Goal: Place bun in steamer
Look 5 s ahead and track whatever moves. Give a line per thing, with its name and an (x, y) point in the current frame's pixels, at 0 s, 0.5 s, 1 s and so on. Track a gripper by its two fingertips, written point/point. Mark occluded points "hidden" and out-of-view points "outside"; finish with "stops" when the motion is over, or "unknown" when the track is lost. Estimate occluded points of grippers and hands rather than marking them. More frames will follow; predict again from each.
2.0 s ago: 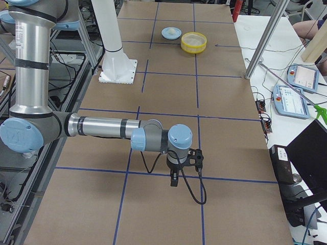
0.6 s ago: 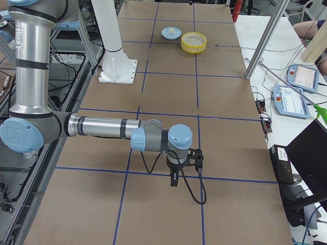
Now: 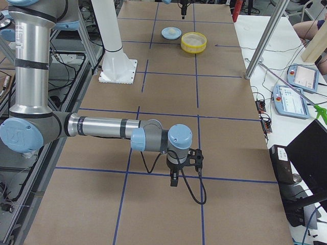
white bun: (172, 32) (172, 32) (172, 32) (172, 32) (172, 32) (172, 31) (172, 30) (174, 28) (180, 29) (188, 33) (194, 36)
robot's left gripper: (184, 18)/(182, 22) (180, 25)/(177, 30) (176, 29)/(173, 34) (174, 31)/(170, 35) (171, 32)/(168, 36) (171, 33)/(168, 36) (170, 35)/(169, 36) (171, 32)/(170, 32) (179, 34)/(179, 34) (188, 36)/(188, 37) (192, 41)/(192, 42)

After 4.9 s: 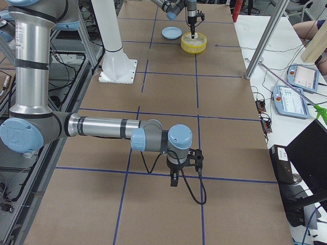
robot's left gripper: (191, 40)/(192, 41) (191, 43)/(192, 44) (190, 44)/(190, 45) (191, 43)/(191, 45) (191, 43)/(191, 45) (191, 42)/(191, 45) (196, 33)/(197, 37) (197, 16)/(196, 20) outside/(190, 4) outside outside

